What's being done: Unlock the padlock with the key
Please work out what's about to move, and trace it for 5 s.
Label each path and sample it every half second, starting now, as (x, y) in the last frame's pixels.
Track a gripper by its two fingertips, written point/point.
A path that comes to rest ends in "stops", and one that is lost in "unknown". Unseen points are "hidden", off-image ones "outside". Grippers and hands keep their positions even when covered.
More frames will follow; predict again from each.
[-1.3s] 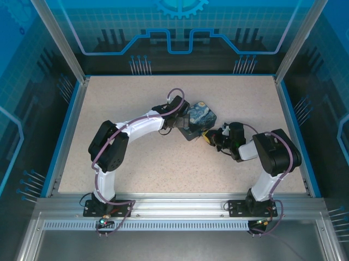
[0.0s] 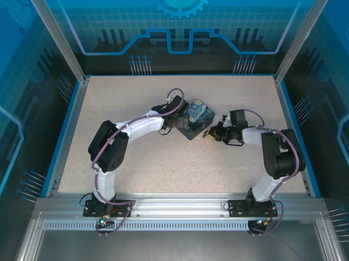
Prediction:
small blue padlock with keys: (204, 134) (208, 134) (212, 133) (194, 148) (166, 162) (162, 162) stops
robot's left gripper: (165, 120)/(183, 121) (164, 118)/(182, 120) (160, 106)/(179, 107) (148, 111)/(168, 111) (143, 111)/(163, 111) (141, 112)/(162, 111) (141, 112)/(162, 111) (141, 111)/(162, 110) (141, 112)/(161, 112) (139, 108)/(160, 114) (113, 105)/(134, 106)
robot's right gripper: (208, 134)/(208, 134) (214, 134)/(214, 135) (216, 133)/(216, 133) (196, 150)/(196, 150) (169, 163)/(169, 163) (162, 161)/(165, 161) (164, 156)/(170, 158) (173, 146)/(183, 148) (205, 125)/(219, 129) (234, 108)/(252, 116) (244, 109)/(265, 114)

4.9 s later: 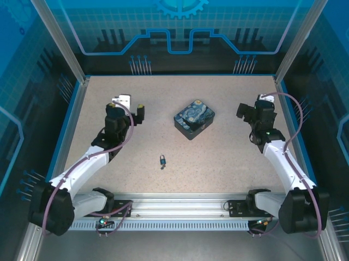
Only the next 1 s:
robot's left gripper: (118, 104)/(139, 106) (111, 120)/(131, 121) (111, 123)/(130, 122)
robot's right gripper: (245, 106)/(265, 112) (242, 117)/(262, 121) (236, 123)/(256, 125)

